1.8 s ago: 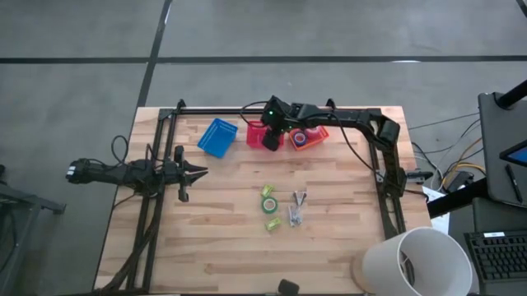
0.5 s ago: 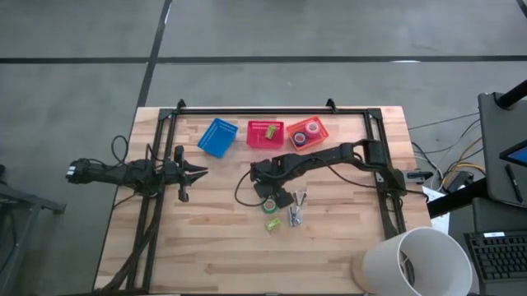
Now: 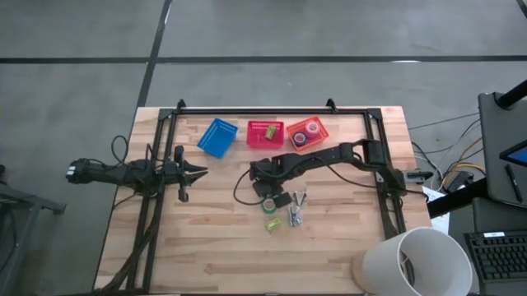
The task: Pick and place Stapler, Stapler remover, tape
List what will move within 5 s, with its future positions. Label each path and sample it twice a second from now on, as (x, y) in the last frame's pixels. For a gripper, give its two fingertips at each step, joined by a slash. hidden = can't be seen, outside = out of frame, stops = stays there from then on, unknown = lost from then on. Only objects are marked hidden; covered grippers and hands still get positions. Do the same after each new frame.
robot's right gripper: (267, 192)/(265, 187) (263, 177)/(261, 173) (257, 141)/(256, 136) (260, 132)/(261, 126) (261, 136)/(262, 126) (258, 166)/(258, 155) (264, 214)/(261, 202) (275, 229)/(272, 218) (274, 232)/(270, 222) stops

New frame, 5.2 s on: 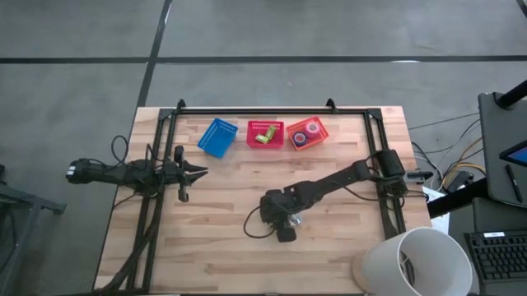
robot's right gripper: (271, 227)/(270, 222) (263, 209)/(262, 204) (255, 145)/(255, 139) (259, 133)/(261, 128) (260, 139)/(263, 129) (261, 180)/(261, 169) (267, 201)/(265, 190) (268, 202)/(266, 192) (270, 201)/(270, 195) (270, 185)/(270, 183) (280, 143)/(281, 141)

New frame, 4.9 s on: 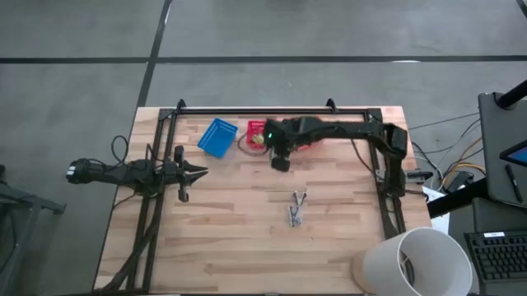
robot's right gripper: (278, 151)/(278, 150) (296, 127)/(298, 126) (302, 133)/(303, 132) (300, 133)/(305, 129) (289, 148)/(296, 142) (295, 183)/(300, 178) (303, 199)/(308, 195) (305, 200)/(311, 196) (302, 196)/(305, 194) (301, 195)/(301, 194) (293, 189)/(293, 189)

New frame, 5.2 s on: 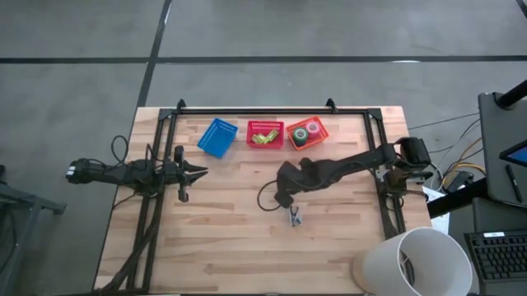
gray staple remover: hidden (255, 176) (248, 173) (244, 169) (236, 173) (235, 173) (235, 173) (235, 173) (235, 171) (225, 156) (212, 137)
robot's left gripper: (207, 170)/(207, 172) (205, 165)/(206, 167) (205, 164)/(205, 166) (209, 171)/(209, 174) (217, 172)/(217, 181) (223, 173)/(223, 182) (227, 171)/(228, 180) (229, 173)/(229, 177) (229, 175)/(229, 175) (224, 159)/(224, 159) (214, 137)/(214, 137)
robot's right gripper: (286, 183)/(286, 183) (260, 168)/(260, 168) (251, 165)/(251, 165) (247, 163)/(247, 163) (239, 167)/(239, 167) (237, 165)/(237, 165) (237, 165)/(237, 165) (237, 166)/(237, 166) (238, 166)/(238, 166) (240, 167)/(243, 158) (248, 180)/(252, 171)

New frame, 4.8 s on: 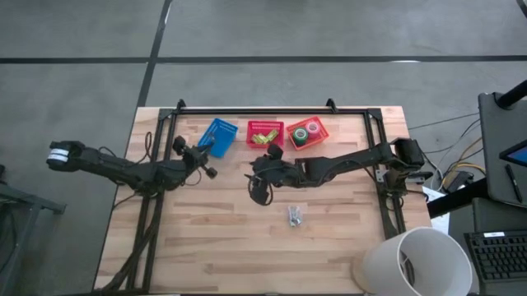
lavender staple remover: (294, 215) (294, 215) (294, 215) (294, 215) (294, 215) hidden hidden hidden hidden (259, 192) (257, 187)
robot's left gripper: (212, 142)/(212, 143) (216, 132)/(216, 132) (219, 133)/(222, 135) (224, 132)/(227, 135) (244, 162)/(245, 167) (246, 165)/(247, 170) (246, 165)/(246, 170) (246, 165)/(246, 170) (245, 168)/(246, 173) (244, 178)/(244, 184) (252, 179)/(251, 185)
robot's right gripper: (245, 175)/(249, 165) (250, 183)/(253, 174) (250, 183)/(253, 175) (254, 184)/(258, 176) (285, 209)/(287, 202) (300, 214)/(298, 208) (299, 215)/(297, 210) (301, 213)/(301, 211) (296, 209)/(296, 209) (269, 201)/(269, 201) (260, 192)/(260, 192)

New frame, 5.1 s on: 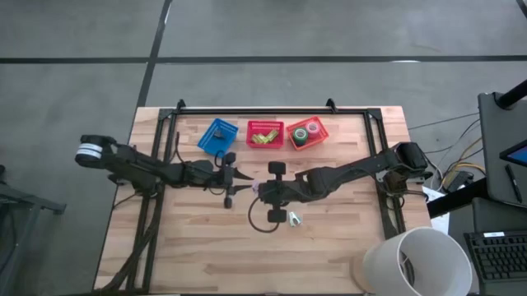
lavender staple remover: (256, 186) (256, 185) (256, 185) (256, 184) (256, 182) (242, 164) (220, 141) (218, 132) (223, 142) stops
robot's left gripper: (254, 178)/(254, 184) (255, 177)/(255, 183) (254, 177)/(254, 183) (254, 179)/(254, 179) (254, 177)/(254, 177) (248, 170)/(248, 170) (216, 142)/(216, 142) (212, 134)/(212, 134) (216, 136)/(217, 137) (241, 157)/(241, 159) (244, 171)/(243, 173)
robot's right gripper: (260, 192)/(260, 192) (261, 191)/(261, 191) (261, 191)/(261, 191) (261, 190)/(261, 190) (261, 191)/(261, 190) (261, 195)/(263, 186) (263, 196)/(266, 185) (265, 197)/(268, 187) (269, 198)/(273, 188) (281, 206)/(285, 197) (295, 217)/(301, 211)

